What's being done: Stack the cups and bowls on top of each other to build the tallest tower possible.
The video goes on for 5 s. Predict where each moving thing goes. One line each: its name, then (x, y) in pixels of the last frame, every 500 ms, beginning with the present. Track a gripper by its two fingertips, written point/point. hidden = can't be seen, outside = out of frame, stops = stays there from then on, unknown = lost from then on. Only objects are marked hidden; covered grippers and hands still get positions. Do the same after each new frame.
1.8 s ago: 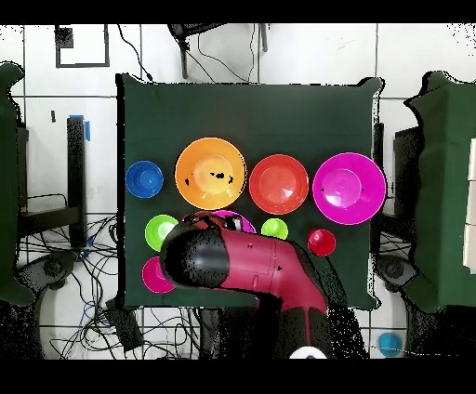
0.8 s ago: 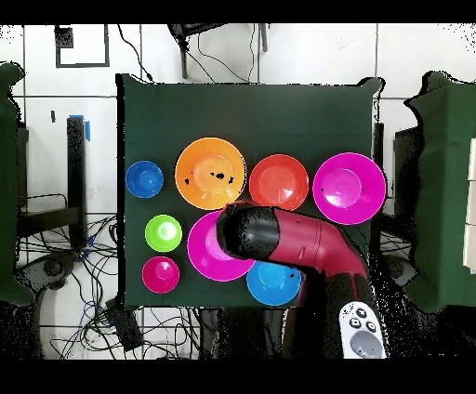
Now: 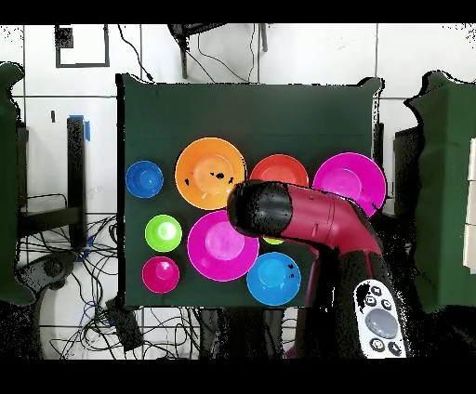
gripper: (255, 190)/(271, 191) (257, 177)/(274, 178) (278, 170)/(295, 171) (285, 180)/(301, 181) (277, 189)/(292, 189) (272, 193)/(287, 194) (273, 199)/(288, 199) (273, 206)/(288, 206) (274, 214)/(288, 213) (276, 219)/(291, 217) (277, 219)/(291, 217)

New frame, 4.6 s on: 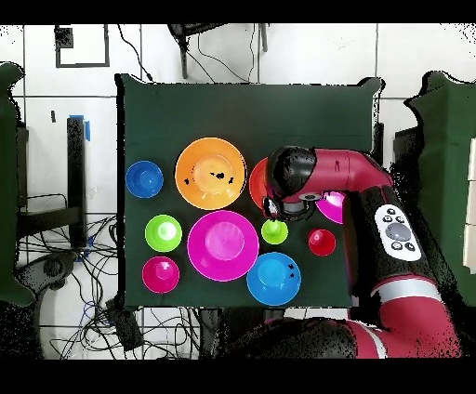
gripper: (277, 219)/(291, 217) (277, 219)/(291, 217) (274, 219)/(288, 218) (275, 219)/(289, 216) (271, 218)/(285, 215) (266, 218)/(280, 215) (261, 220)/(275, 217) (275, 225)/(290, 222) (279, 229)/(293, 227) (275, 232)/(289, 230) (274, 233)/(288, 231)

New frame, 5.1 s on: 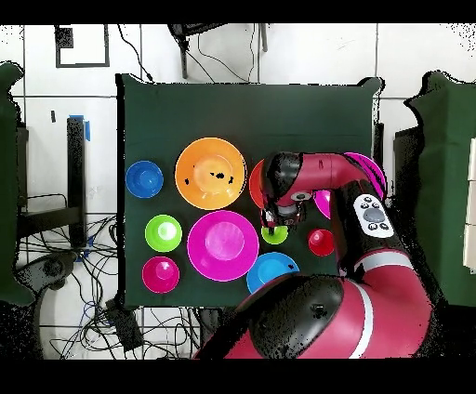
small lime green cup: (274, 231) (274, 231) (274, 231) (274, 231) (274, 232) (274, 233) (274, 233) (272, 233) (268, 232) (265, 232) (265, 229)
gripper: (274, 233)/(288, 231) (275, 230)/(288, 228) (274, 233)/(287, 231) (274, 236)/(288, 235) (274, 235)/(288, 234) (275, 234)/(288, 232) (273, 236)/(287, 234) (271, 235)/(285, 233) (269, 235)/(282, 233) (275, 231)/(275, 231) (276, 230)/(276, 230)

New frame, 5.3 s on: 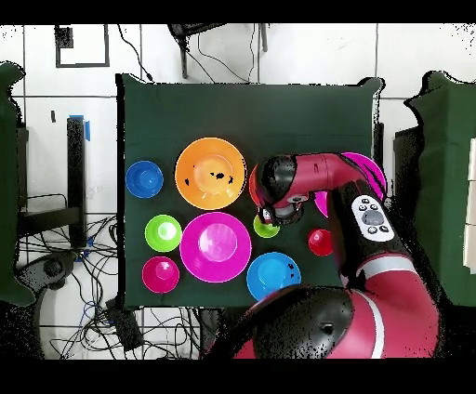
small lime green cup: (267, 225) (264, 221) (255, 210) (245, 187) (242, 168) (246, 156) (248, 145) (241, 139) (237, 139) (242, 146) (247, 153)
gripper: (279, 224)/(279, 224) (278, 222)/(278, 222) (267, 215)/(267, 215) (256, 182)/(256, 182) (254, 164)/(254, 164) (258, 151)/(258, 151) (261, 139)/(261, 139) (254, 134)/(254, 134) (247, 136)/(247, 136) (255, 146)/(255, 146) (261, 152)/(261, 152)

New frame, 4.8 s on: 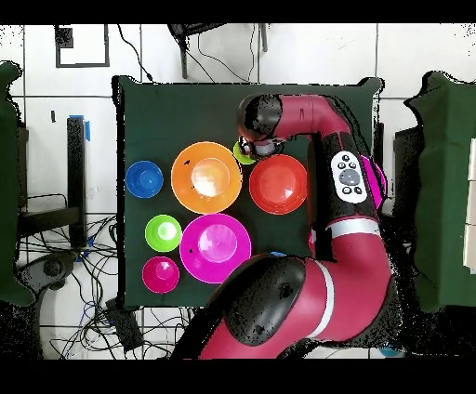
small lime green cup: (246, 152) (249, 154) (251, 156) (251, 156) (252, 155) (252, 156) (251, 157) (250, 155) (252, 154) (253, 155) (259, 150)
gripper: (259, 151)/(259, 151) (262, 152)/(262, 152) (263, 155)/(263, 155) (263, 155)/(263, 155) (255, 159)/(268, 157) (262, 157)/(262, 157) (263, 157)/(263, 157) (262, 157)/(264, 157) (258, 159)/(272, 157) (260, 154)/(273, 152) (265, 147)/(278, 146)

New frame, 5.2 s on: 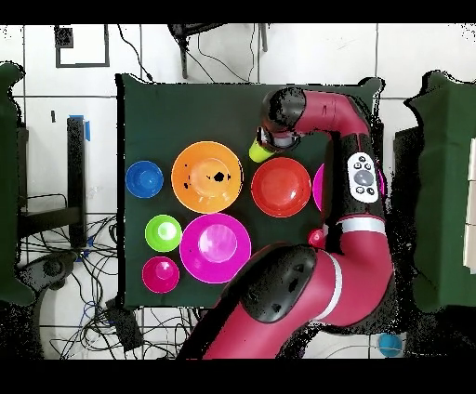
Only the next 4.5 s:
small lime green cup: (261, 149) (261, 144) (260, 143) (256, 145) (252, 150) (247, 157) (245, 159) (248, 160) stops
gripper: (267, 145)/(280, 145) (267, 140)/(281, 139) (266, 136)/(280, 135) (259, 142)/(273, 141) (252, 156)/(265, 156) (245, 165)/(259, 164) (242, 166)/(256, 164) (251, 163)/(265, 161) (259, 154)/(274, 151) (261, 143)/(277, 141)

